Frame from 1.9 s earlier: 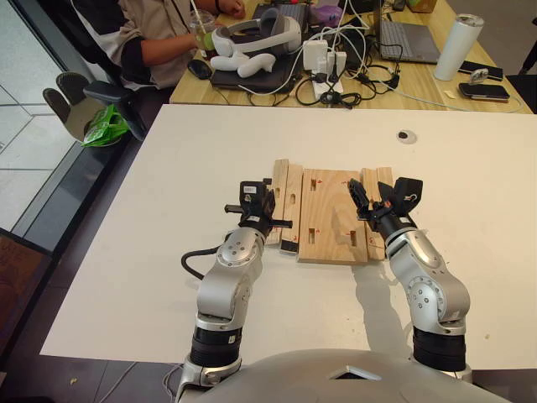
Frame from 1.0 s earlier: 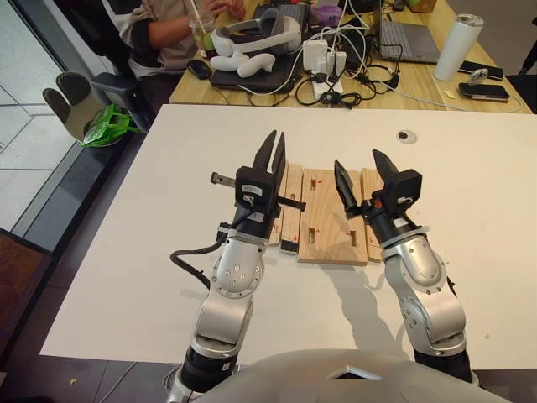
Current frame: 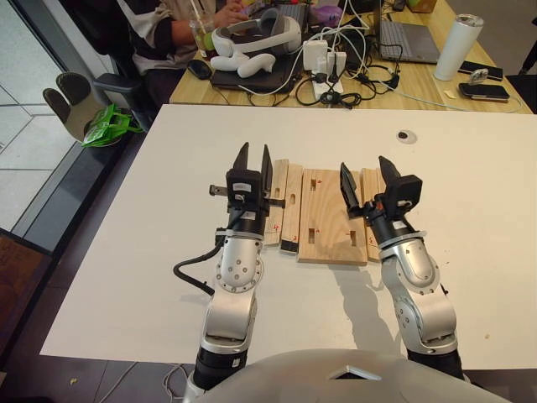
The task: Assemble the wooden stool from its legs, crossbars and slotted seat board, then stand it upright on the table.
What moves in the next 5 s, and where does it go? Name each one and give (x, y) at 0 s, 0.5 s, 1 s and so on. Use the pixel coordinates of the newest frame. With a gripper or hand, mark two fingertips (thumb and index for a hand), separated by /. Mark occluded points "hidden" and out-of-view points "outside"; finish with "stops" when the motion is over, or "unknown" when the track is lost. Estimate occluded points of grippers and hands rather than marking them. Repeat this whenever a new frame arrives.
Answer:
short wooden crossbar with black ends: (263, 202) (263, 202) (263, 202) (263, 202) (263, 202) (262, 202) (258, 202) (253, 200) (248, 199) (235, 157) (322, 137)
left gripper: (248, 142)/(266, 144) (236, 166)/(257, 168) (224, 191)/(247, 193) (220, 197)/(246, 199) (231, 192)/(257, 197) (245, 200)/(263, 205) (248, 204)/(260, 208) (242, 204)/(254, 208) (237, 205)/(247, 208) (224, 169)/(235, 171) (301, 160)/(313, 165)
right gripper: (342, 162)/(380, 156) (373, 152)/(410, 149) (403, 143)/(441, 142) (423, 152)/(459, 153) (422, 168)/(455, 169) (419, 171)/(451, 171) (420, 171)/(453, 171) (423, 169)/(456, 169) (426, 168)/(460, 168) (428, 137)/(457, 139) (391, 124)/(410, 131)

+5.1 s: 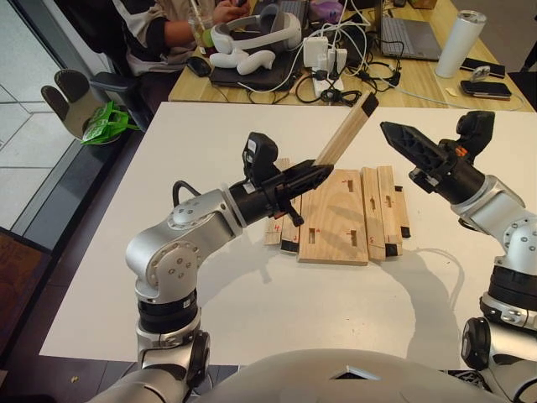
short wooden crossbar with black ends: (344, 136) (374, 149) (388, 146) (391, 166) (402, 164) hidden hidden hidden hidden hidden hidden
left gripper: (321, 160)/(334, 166) (347, 174)/(361, 181) (357, 174)/(373, 181) (359, 176)/(373, 188) (342, 170)/(362, 188) (257, 133)/(287, 142) (171, 96)/(212, 96) (138, 98)/(184, 93) (82, 112)/(126, 102) (83, 116)/(127, 106) (101, 118)/(145, 108)
right gripper: (381, 123)/(399, 131) (381, 118)/(374, 116) (394, 118)/(389, 114) (399, 139)/(394, 137) (412, 137)/(408, 135) (396, 138)/(397, 133) (380, 140)/(387, 131) (385, 162)/(393, 153) (404, 166)/(412, 156) (402, 165)/(410, 155) (395, 164)/(403, 154)

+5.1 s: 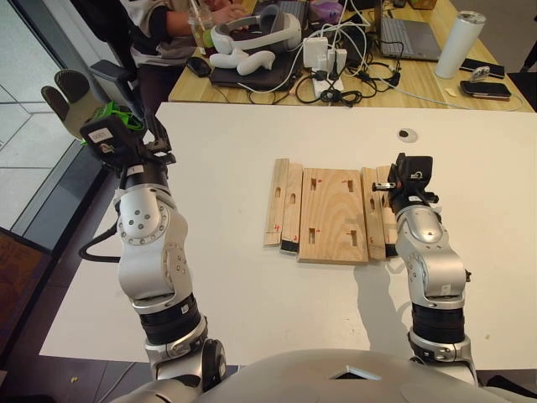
wooden leg marked 1: (389, 211) (392, 212) (395, 215) (399, 223) (399, 227) (397, 228) (396, 229) (394, 230) (394, 230) (393, 226) (383, 210)
left gripper: (105, 118)/(149, 108) (103, 118)/(147, 108) (119, 118)/(163, 111) (137, 111)/(183, 105) (133, 112)/(179, 105) (132, 116)/(176, 109) (130, 121)/(174, 113) (128, 123)/(173, 115) (128, 122)/(173, 114) (128, 121)/(173, 113) (127, 117)/(172, 109)
right gripper: (394, 164)/(402, 154) (399, 164)/(407, 154) (406, 169)/(414, 159) (415, 177)/(424, 168) (414, 181)/(424, 172) (410, 182)/(419, 173) (405, 184)/(414, 175) (403, 185)/(411, 175) (403, 185)/(411, 175) (401, 181)/(410, 172) (394, 167)/(402, 157)
hand on the left: (239, 8)/(249, 13) (196, 3)/(204, 3) (111, 41)/(122, 44) (67, 71)/(74, 80) outside outside outside outside outside outside outside
hand on the right: outside (215, 12)/(222, 17) (178, 18)/(187, 22) (131, 22)/(141, 24) outside outside outside outside outside outside outside

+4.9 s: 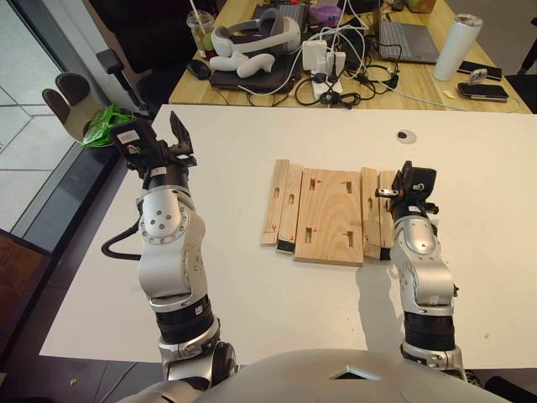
wooden leg marked 1: (388, 214) (363, 192) (352, 182) stops
wooden leg marked 3: (371, 212) (347, 195) (336, 191) stops
slotted wooden seat board: (330, 217) (309, 211) (297, 207) stops
wooden leg marked 2: (289, 209) (269, 207) (258, 204) stops
wooden leg marked 4: (275, 202) (255, 201) (243, 198) stops
left gripper: (127, 118)/(172, 110) (127, 113)/(172, 104) (129, 110)/(175, 102) (129, 110)/(175, 102) (129, 110)/(175, 102) (129, 110)/(175, 102) (129, 110)/(175, 102) (133, 110)/(178, 102) (137, 117)/(181, 110) (140, 118)/(185, 112) (140, 118)/(185, 112)
right gripper: (399, 170)/(408, 161) (370, 151)/(378, 142) (361, 141)/(368, 133) (362, 143)/(369, 134) (363, 144)/(370, 136) (363, 143)/(371, 135) (370, 118)/(392, 116) (365, 89)/(391, 88) (367, 55)/(392, 54) (354, 89)/(377, 88) (354, 83)/(377, 85)

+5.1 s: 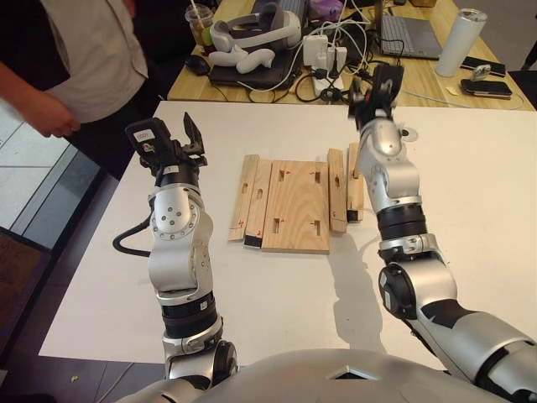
short wooden crossbar with black ends: (360, 156) (360, 156) (351, 160) (335, 166) (323, 171) (324, 172) (325, 170) (326, 166) (322, 169) (303, 185) (306, 188)
wooden leg marked 1: (355, 182) (355, 182) (354, 181) (353, 180) (352, 179) (352, 179) (342, 184) (327, 191) (327, 191) (329, 189) (336, 189)
wooden leg marked 3: (337, 191) (337, 191) (337, 191) (337, 191) (337, 191) (337, 191) (328, 193) (315, 197) (315, 197) (315, 197) (323, 197)
slotted wooden seat board: (297, 207) (297, 207) (297, 207) (297, 207) (297, 207) (297, 207) (290, 210) (279, 214) (279, 214) (279, 214) (287, 214)
wooden leg marked 2: (258, 204) (258, 204) (258, 204) (258, 204) (258, 204) (258, 204) (249, 205) (236, 207) (236, 207) (236, 207) (243, 207)
wooden leg marked 4: (243, 198) (243, 198) (243, 198) (243, 198) (243, 198) (243, 198) (233, 201) (218, 205) (218, 205) (218, 205) (226, 204)
left gripper: (140, 118)/(185, 112) (139, 118)/(184, 112) (139, 118)/(184, 111) (140, 117)/(185, 111) (141, 117)/(186, 110) (142, 117)/(187, 110) (139, 117)/(184, 111) (131, 120)/(175, 114) (129, 134)/(171, 129) (156, 183)/(188, 186) (187, 189)/(215, 196)
right gripper: (355, 79)/(378, 81) (385, 105)/(409, 110) (391, 120)/(413, 125) (367, 141)/(382, 143) (347, 157)/(357, 157) (345, 156)/(356, 156) (341, 168)/(351, 169) (345, 181)/(359, 181) (350, 166)/(374, 162) (295, 176)/(313, 163) (329, 108)/(351, 105)
hand on the left: (80, 127)/(71, 134) (144, 51)/(142, 62) (189, 26)/(195, 39) (218, 13)/(226, 23) (241, 3)/(251, 10) stops

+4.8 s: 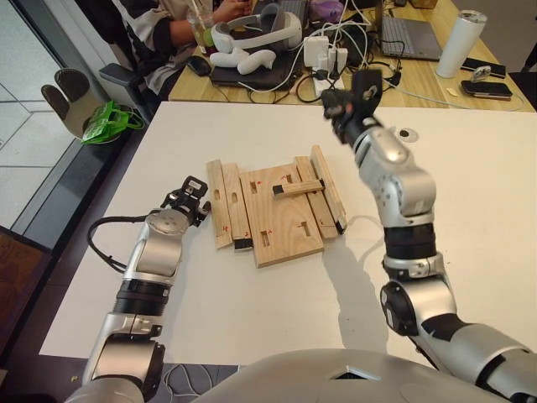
short wooden crossbar with black ends: (299, 188) (317, 188) (328, 186) (326, 183) (337, 141) (347, 133) (349, 158) (339, 180) (350, 188) (360, 196) (368, 194)
wooden leg marked 1: (329, 189) (347, 189) (357, 189) (356, 186) (358, 141) (344, 127) (333, 144) (321, 162) (326, 166) stops
wooden leg marked 3: (315, 197) (333, 197) (344, 197) stops
slotted wooden seat board: (279, 214) (298, 214) (309, 213) stops
wooden leg marked 2: (236, 207) (255, 207) (266, 207) stops
wooden leg marked 4: (218, 205) (237, 203) (248, 202) stops
left gripper: (181, 195)/(209, 201) (196, 181)/(224, 188) (206, 170)/(233, 178) (202, 156)/(232, 162) (210, 98)/(233, 97) (276, 75)/(294, 72) (298, 93)/(317, 91) (304, 97)/(323, 92) (311, 107)/(326, 104) (319, 118)/(330, 116) (317, 119)/(326, 118)
right gripper: (326, 91)/(347, 87) (335, 135)/(356, 132) (344, 163)/(361, 161) (346, 163)/(358, 162) (350, 111)/(359, 110) (334, 87)/(341, 87) (322, 104)/(330, 104) (307, 127)/(315, 127) (312, 134)/(320, 132) (316, 141)/(326, 137) (317, 145)/(331, 138)

